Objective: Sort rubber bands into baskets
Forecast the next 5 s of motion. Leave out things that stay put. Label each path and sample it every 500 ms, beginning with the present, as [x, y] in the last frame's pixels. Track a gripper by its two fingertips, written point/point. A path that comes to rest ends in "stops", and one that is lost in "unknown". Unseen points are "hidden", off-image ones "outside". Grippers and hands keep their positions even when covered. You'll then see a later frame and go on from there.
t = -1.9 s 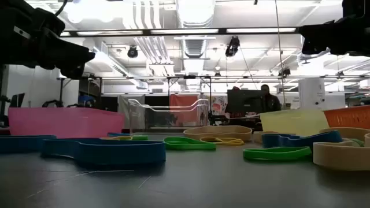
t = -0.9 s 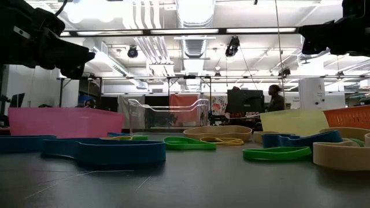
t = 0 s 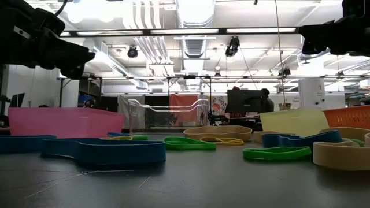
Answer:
left gripper: [94, 54]/[93, 57] [94, 54]/[93, 57] [90, 31]/[92, 34] [86, 9]/[92, 12] [90, 3]/[96, 10] [102, 30]/[107, 37] [113, 45]/[116, 51] [115, 39]/[118, 45] [117, 41]/[120, 47] stops
right gripper: [299, 29]/[299, 32] [299, 29]/[299, 32] [291, 26]/[292, 29] [283, 24]/[285, 26] [270, 50]/[273, 53] [245, 80]/[249, 82] [228, 111]/[232, 113] [230, 126]/[235, 129] [230, 129]/[235, 131] [227, 127]/[230, 128] [220, 85]/[223, 86]

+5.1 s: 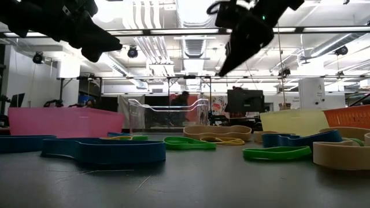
wide tan rubber band: [217, 133] [217, 133] [217, 133] [247, 122] [278, 111] hidden hidden hidden hidden hidden hidden
left gripper: [119, 40]/[123, 46] [120, 40]/[123, 47] [120, 40]/[123, 47] [122, 37]/[125, 44] [123, 35]/[126, 42] [125, 37]/[128, 44] [125, 97]/[128, 95] [113, 131]/[120, 128] [115, 130]/[120, 128] [115, 131]/[119, 130] [107, 139]/[116, 137]
right gripper: [219, 75]/[221, 76] [219, 102]/[222, 103] [219, 129]/[222, 131] [244, 110]/[247, 111] [269, 91]/[272, 91] [283, 81]/[290, 79] [254, 69]/[264, 69] [253, 69]/[264, 69] stops

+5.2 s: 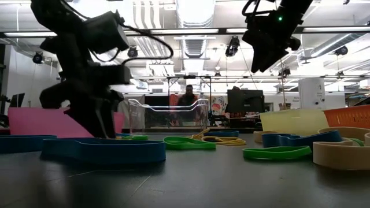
thin yellow rubber band: [113, 139] [115, 136] [110, 116] [90, 82] hidden hidden hidden hidden hidden hidden hidden
small blue rubber band: [120, 135] [120, 135] [120, 135] [120, 135] [120, 135] [120, 135] [120, 135] [120, 135] [120, 135] [130, 111] [145, 71]
left gripper: [104, 142]/[114, 140] [114, 134]/[116, 133] [115, 98]/[117, 97] [97, 67]/[99, 66] [101, 72]/[105, 70] [113, 95]/[118, 93] [114, 119]/[120, 116] [114, 130]/[120, 126] [115, 136]/[119, 134] [127, 112]/[129, 110] [146, 69]/[148, 68]
right gripper: [253, 72]/[262, 72] [254, 75]/[263, 74] [252, 75]/[262, 74] [241, 73]/[250, 73] [210, 69]/[217, 70] [191, 52]/[198, 58] [211, 42]/[216, 49] [217, 47]/[222, 55] stops

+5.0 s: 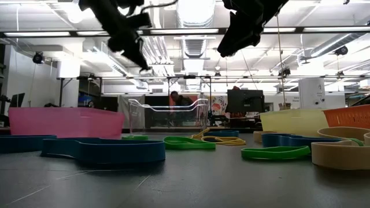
small blue rubber band: [145, 71] [155, 129] stops
dark blue rubber band: [221, 135] [221, 135] [221, 135] [221, 135] [217, 117] [195, 56] [176, 98] [163, 130] stops
green rubber band: [134, 138] [134, 138] [134, 138] [134, 138] [134, 138] [134, 138] [134, 138] [134, 138] [134, 138] [136, 112] [142, 69]
left gripper: [146, 69]/[148, 68] [153, 86]/[156, 84] [142, 51]/[144, 48] [131, 19]/[131, 16] [125, 39]/[126, 36] [124, 77]/[126, 75] [129, 100]/[132, 97] [133, 125]/[136, 122] [136, 140]/[139, 138] [139, 112]/[141, 110] [145, 65]/[148, 63]
right gripper: [218, 49]/[223, 57] [216, 50]/[222, 57] [219, 92]/[224, 97] [223, 131]/[226, 134] [217, 115]/[220, 117] [189, 42]/[191, 45] [178, 57]/[183, 60] [178, 58]/[185, 63] [183, 40]/[189, 47] [180, 41]/[184, 49] [167, 50]/[169, 56]

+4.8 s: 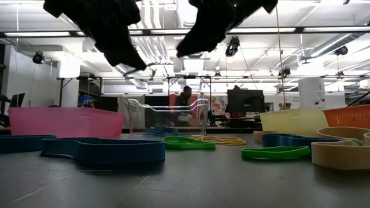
green rubber band: [140, 72] [145, 63] [147, 62] [194, 69] [274, 65] [350, 66] hidden [368, 72] [368, 73] [369, 80] hidden
left gripper: [143, 69]/[146, 67] [149, 58]/[151, 56] [150, 57]/[153, 55] [149, 54]/[150, 45] [144, 59]/[144, 49] [143, 61]/[145, 56] [146, 52]/[149, 50] [145, 54]/[148, 51] [142, 58]/[144, 55] [140, 63]/[142, 61] [146, 61]/[148, 58]
right gripper: [176, 49]/[178, 57] [153, 52]/[155, 55] [154, 57]/[157, 61] [201, 61]/[203, 63] [274, 61]/[276, 62] [352, 64]/[354, 65] [369, 77]/[369, 77] [369, 75]/[369, 75] [369, 62]/[369, 64] [369, 65]/[369, 66] [337, 77]/[341, 76]

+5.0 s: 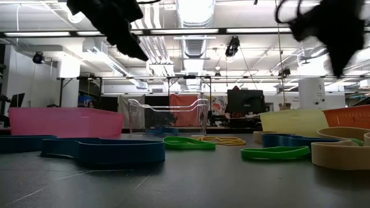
wide tan rubber band: [274, 138] [274, 138] [274, 138] [275, 138] [264, 113] [290, 91] hidden hidden hidden hidden hidden
thin yellow rubber band: [224, 141] [224, 141] [224, 141] [224, 141] [224, 141] [224, 141] [224, 141] [224, 141] [216, 132] [206, 121] [198, 113]
left gripper: [146, 61]/[148, 58] [152, 67]/[155, 65] [140, 53]/[143, 50] [128, 29]/[130, 26] [118, 27]/[120, 24] [119, 27]/[121, 24] [122, 28]/[123, 22] [122, 37]/[123, 33] [127, 42]/[129, 38] [135, 45]/[137, 41] [140, 47]/[143, 43]
right gripper: [337, 77]/[341, 76] [247, 77]/[252, 82] [246, 118]/[253, 121] [256, 138]/[259, 139] [240, 93]/[243, 94] [273, 79]/[276, 79] [278, 91]/[283, 89] [240, 79]/[246, 83] [214, 81]/[219, 85] [193, 88]/[197, 91] [176, 94]/[179, 96]

